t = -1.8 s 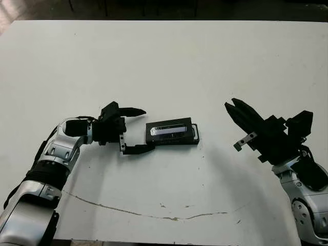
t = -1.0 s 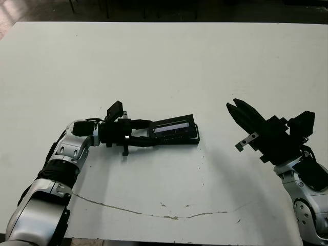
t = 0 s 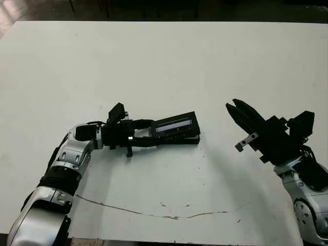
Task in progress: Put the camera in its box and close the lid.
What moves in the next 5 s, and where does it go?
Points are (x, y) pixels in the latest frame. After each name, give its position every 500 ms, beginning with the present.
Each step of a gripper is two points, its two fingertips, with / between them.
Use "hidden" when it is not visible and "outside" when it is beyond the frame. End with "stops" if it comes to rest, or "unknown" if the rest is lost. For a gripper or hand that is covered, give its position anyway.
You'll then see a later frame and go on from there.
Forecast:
black box lid: (175, 127) (176, 127) (177, 130) (166, 102) (163, 94) (165, 112) (166, 116) (167, 120) (168, 122) (171, 122) (175, 125)
left gripper: (156, 122)/(162, 141) (156, 122)/(163, 141) (158, 122)/(164, 141) (145, 98)/(153, 117) (142, 92)/(152, 111) (144, 108)/(153, 126) (146, 116)/(152, 134) (147, 121)/(153, 139) (150, 123)/(156, 142) (153, 124)/(159, 143) (155, 124)/(159, 143)

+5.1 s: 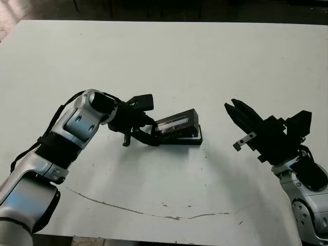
black box lid: (176, 125) (178, 127) (179, 129) (180, 131) (178, 133) stops
left gripper: (156, 124)/(159, 143) (157, 124)/(162, 144) (158, 125)/(163, 145) (160, 125)/(165, 146) (165, 123)/(169, 149) (164, 117)/(166, 162) (120, 113)/(130, 151) (119, 79)/(147, 100) (146, 96)/(161, 104) (167, 115)/(174, 116) (176, 127)/(183, 130)

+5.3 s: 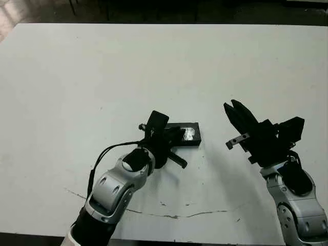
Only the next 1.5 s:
left gripper: (180, 127)/(186, 130) (159, 122)/(164, 125) (131, 123)/(137, 124) (75, 71)/(83, 71)
right gripper: (224, 103)/(232, 99) (226, 103)/(234, 99) (226, 103)/(234, 99) (235, 92)/(243, 90)

